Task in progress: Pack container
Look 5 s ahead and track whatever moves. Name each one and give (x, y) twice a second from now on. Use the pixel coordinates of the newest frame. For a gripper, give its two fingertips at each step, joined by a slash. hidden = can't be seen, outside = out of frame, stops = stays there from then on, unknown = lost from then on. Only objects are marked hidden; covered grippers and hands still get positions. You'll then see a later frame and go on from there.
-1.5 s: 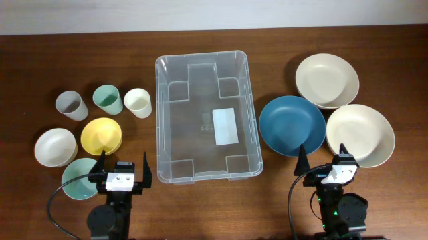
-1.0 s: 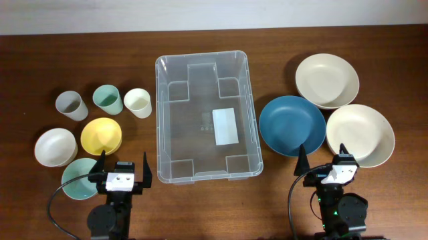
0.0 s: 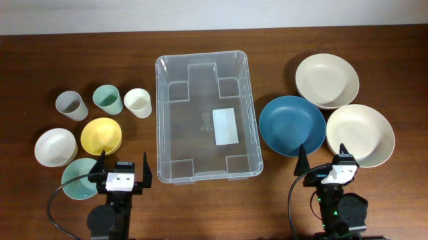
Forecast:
robot's left gripper: (106, 151)/(144, 153) (106, 151)/(144, 153) (106, 151)/(144, 153) (102, 149)/(141, 149) (96, 130)/(136, 129) (96, 127)/(136, 127) (96, 126)/(136, 126) (95, 123)/(135, 123) stops
robot's right gripper: (303, 146)/(338, 145) (303, 146)/(338, 145) (303, 146)/(338, 145) (300, 147)/(335, 146) (336, 118)/(371, 131) (404, 133)/(422, 165) (369, 148)/(380, 175) (375, 148)/(383, 165) (366, 141)/(377, 155) (372, 147)/(382, 159) (373, 154)/(376, 158)

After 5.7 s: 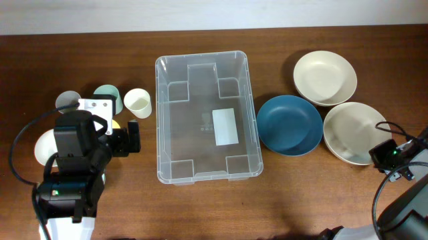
large cream bowl: (357, 133) (375, 122) (374, 120) (363, 110) (338, 93) (296, 78) (208, 82) (209, 101) (213, 107) stops
robot's right gripper: (374, 158)/(374, 158) (401, 145)/(401, 145) (398, 143)/(398, 143) (391, 136)/(391, 136) (379, 122)/(379, 122) (326, 85)/(326, 85) (239, 66)/(239, 66) (234, 85)/(234, 85) (241, 76)/(252, 76) (358, 68)/(376, 85) (334, 97)/(347, 110)

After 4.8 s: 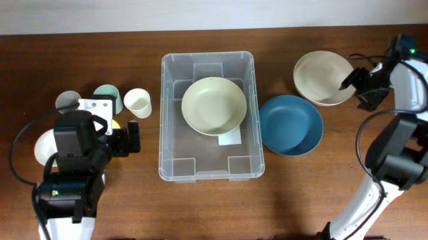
large cream bowl: (325, 78) (324, 80) (314, 78) (241, 80) (213, 95) (213, 104) stops
large blue bowl: (291, 125) (291, 125) (289, 131) (289, 131) (289, 131) (289, 131) (289, 131) (287, 130) (283, 126) (283, 116) (291, 66)
robot's right gripper: (339, 90)/(355, 105) (340, 103)/(340, 103) (337, 94)/(337, 94) (287, 54)/(287, 54) (241, 86)/(241, 86) (293, 45)/(327, 56) (332, 96)/(358, 118) (295, 134)/(315, 147) (304, 142)/(305, 143) (308, 133)/(308, 133) (329, 75)/(329, 75)

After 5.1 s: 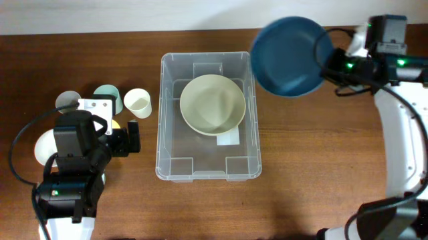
large blue bowl: (292, 57) (209, 89) (213, 104) stops
robot's left gripper: (95, 123)/(135, 123) (95, 123)/(135, 123) (95, 123)/(135, 123) (95, 123)/(135, 123) (95, 123)/(135, 123) (95, 123)/(135, 123) (95, 123)/(135, 123) (95, 123)/(135, 123) (96, 130)/(135, 128) (74, 165)/(113, 149) (94, 177)/(126, 163)
robot's right gripper: (318, 69)/(318, 69) (241, 84)/(241, 84) (246, 81)/(255, 80) (297, 62)/(304, 64) (259, 80)/(264, 80) (256, 82)/(261, 82) (253, 84)/(257, 83) (281, 88)/(291, 89) (328, 97)/(350, 103) (299, 140)/(319, 144) (289, 150)/(308, 153)

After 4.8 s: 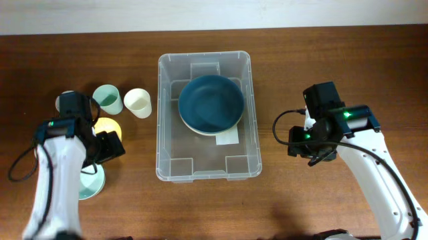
small mint green bowl: (84, 179) (84, 179) (94, 189) (89, 165) (142, 108) (182, 128) (221, 149) (229, 154) stops
robot's left gripper: (82, 169)/(117, 154) (101, 189)/(129, 175) (115, 182)/(115, 182) (109, 179)/(109, 179) (169, 126)/(169, 126) (236, 146)/(236, 146) (246, 162)/(250, 166) (208, 123)/(225, 133) (98, 111)/(121, 108) (112, 139)/(134, 135) (120, 143)/(121, 142)
robot's right gripper: (289, 150)/(308, 153) (289, 149)/(308, 152) (288, 148)/(307, 151) (288, 145)/(308, 149) (298, 139)/(317, 146) (314, 139)/(332, 148) stops

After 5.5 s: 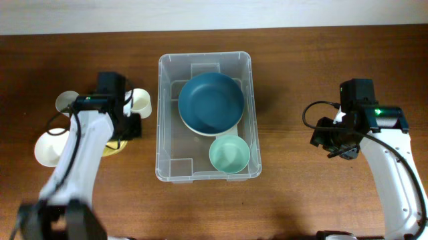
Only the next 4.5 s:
small yellow bowl: (107, 137) (176, 126) (224, 145) (229, 151) (229, 151) (229, 151) (229, 151) (229, 151) (229, 151) hidden
small white bowl: (56, 147) (56, 147) (56, 147) (56, 147) (56, 147) (58, 151) (65, 149) (85, 116) (174, 120) (218, 141)
grey cup: (72, 105) (72, 105) (72, 105) (72, 105) (72, 105) (72, 107) (72, 108) hidden (88, 139) (83, 143)
robot's left gripper: (130, 133)/(130, 133) (203, 127)/(203, 127) (233, 147)/(240, 151) (184, 115)/(208, 125) (59, 127)/(89, 116) (63, 148)/(87, 136) (83, 151)/(83, 151) (95, 116)/(95, 116) (202, 129)/(202, 129) (235, 153)/(238, 156)

